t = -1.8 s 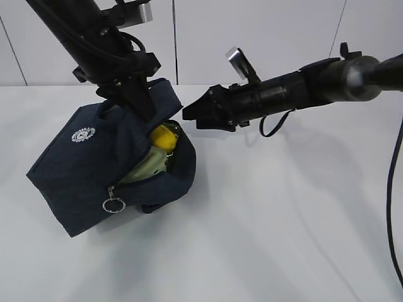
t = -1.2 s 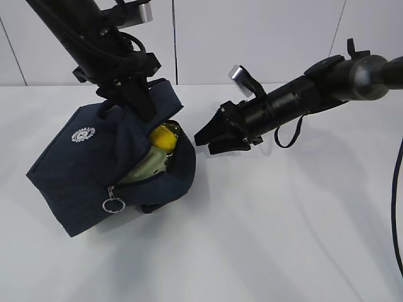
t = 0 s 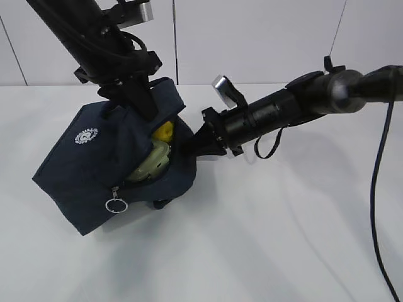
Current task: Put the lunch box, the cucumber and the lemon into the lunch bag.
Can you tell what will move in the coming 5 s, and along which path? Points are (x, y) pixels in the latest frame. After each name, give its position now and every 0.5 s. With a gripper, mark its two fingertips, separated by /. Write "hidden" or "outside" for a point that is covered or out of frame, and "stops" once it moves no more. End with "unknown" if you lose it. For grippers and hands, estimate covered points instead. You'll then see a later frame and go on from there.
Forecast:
navy lunch bag: (116, 157) (159, 143) (201, 130) (211, 145) (215, 151) stops
yellow lemon: (161, 131) (186, 118) (211, 105) hidden hidden hidden hidden hidden hidden hidden hidden
robot's left gripper: (154, 118)/(155, 118) (175, 104)/(175, 103) (204, 96)/(204, 95) (217, 114)/(222, 113) (210, 118)/(227, 113) (181, 93)/(198, 92) (148, 36)/(167, 38) (129, 4)/(149, 8) (128, 1)/(148, 5) outside/(148, 1) outside
robot's right gripper: (184, 150)/(184, 150) (210, 104)/(211, 104) (231, 79)/(231, 80) (230, 88)/(231, 88) (222, 85)/(234, 88) (223, 34)/(236, 39) outside outside outside outside (398, 64)/outside

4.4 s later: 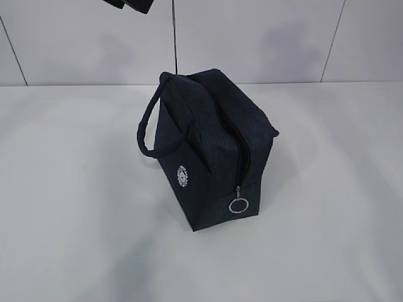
robot's left gripper: (128, 1)/(147, 4) outside outside outside/(53, 5) (28, 0)/(49, 6) (23, 17)/(44, 24) (35, 75)/(55, 85) (51, 118)/(71, 128) (74, 142)/(92, 151) (89, 157)/(107, 165) (90, 156)/(107, 164)
robot's right gripper: outside outside (369, 98)/(384, 91) (326, 145)/(345, 135) (305, 166)/(321, 159) (271, 215)/(277, 204) (272, 193)/(278, 188) (268, 192)/(274, 189) (263, 196)/(269, 192) (254, 209)/(257, 199) (256, 216)/(257, 201)

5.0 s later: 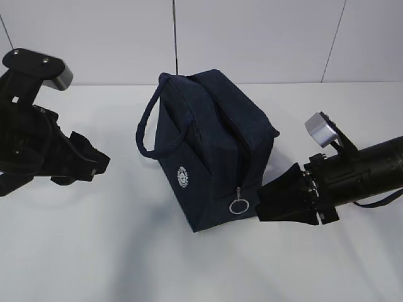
robot's left gripper: (90, 156)/(107, 164) (90, 156)/(107, 164) (90, 155)/(107, 162) (90, 154)/(108, 162) (90, 155)/(107, 163) (90, 156)/(107, 164) (89, 159)/(106, 167) (89, 159)/(106, 167) (89, 159)/(106, 167) (89, 159)/(106, 167) (88, 164)/(105, 172)
robot's right gripper: (256, 216)/(257, 201) (251, 216)/(253, 202) (249, 214)/(251, 200) (231, 228)/(233, 212) (229, 227)/(232, 216) (226, 220)/(229, 213) (226, 212)/(228, 209) (228, 220)/(228, 220) (230, 213)/(230, 213) (234, 178)/(234, 178) (231, 129)/(231, 129)

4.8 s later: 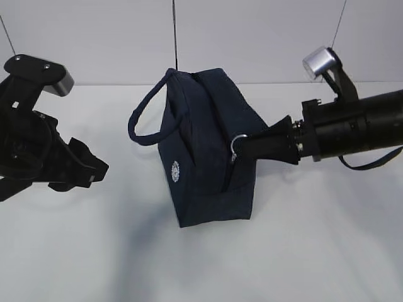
navy lunch bag: (209, 147) (212, 145) (214, 144) (214, 142) (215, 143) (215, 143) (215, 142) (216, 143) (217, 148) (218, 154) (219, 161)
robot's left gripper: (88, 163)/(105, 171) (88, 165)/(106, 173) (98, 170)/(116, 178) (127, 165)/(145, 171) (163, 154)/(186, 158) (205, 143)/(230, 146) (216, 148)/(222, 148) (220, 160)/(220, 160) (220, 165)/(220, 165) (219, 173)/(219, 173) (217, 182)/(217, 182)
robot's right gripper: (234, 151)/(234, 151) (232, 110)/(232, 110) (239, 91)/(239, 91) (235, 90)/(235, 90) (232, 91)/(232, 91) (231, 90)/(231, 90) (230, 90)/(230, 90) (229, 91)/(229, 91) (230, 81)/(230, 81) (229, 70)/(229, 70) (229, 66)/(229, 66)

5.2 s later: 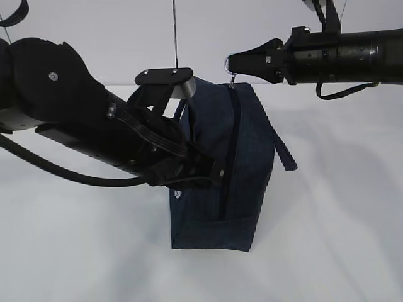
navy lunch bag: (219, 164) (217, 174) (214, 182) (211, 185) (210, 184) (209, 184) (209, 184) (206, 184) (197, 180) (184, 172) (182, 169)
robot's left gripper: (214, 185)/(215, 186) (210, 196)/(210, 196) (189, 208)/(190, 209) (184, 205)/(193, 209) (156, 163)/(175, 168) (154, 98)/(174, 101) (180, 106)/(201, 109) (193, 128)/(202, 129) (195, 127)/(195, 127) (184, 126)/(184, 126) (179, 124)/(179, 124)

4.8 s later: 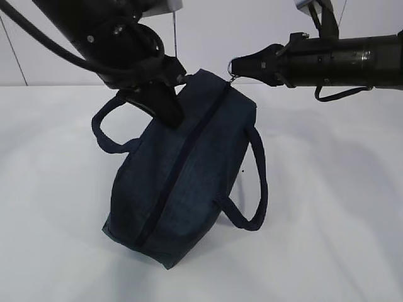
navy lunch bag: (183, 169) (181, 169) (179, 170) (176, 170) (176, 161) (174, 159) (183, 149) (212, 123) (194, 130) (183, 137) (172, 143)
robot's left gripper: (179, 126)/(179, 126) (183, 120)/(183, 120) (179, 115)/(179, 115) (179, 115)/(179, 115) (178, 109)/(178, 109) (171, 105)/(171, 105) (179, 93)/(179, 93) (216, 66)/(216, 66) (198, 77)/(198, 77) (186, 89)/(186, 89) (155, 97)/(158, 95)
robot's right gripper: (234, 67)/(234, 67) (234, 75)/(234, 75) (233, 92)/(233, 92) (226, 86)/(226, 86) (223, 71)/(223, 71) (222, 71)/(225, 71) (236, 58)/(247, 61) (257, 31)/(267, 37) stops

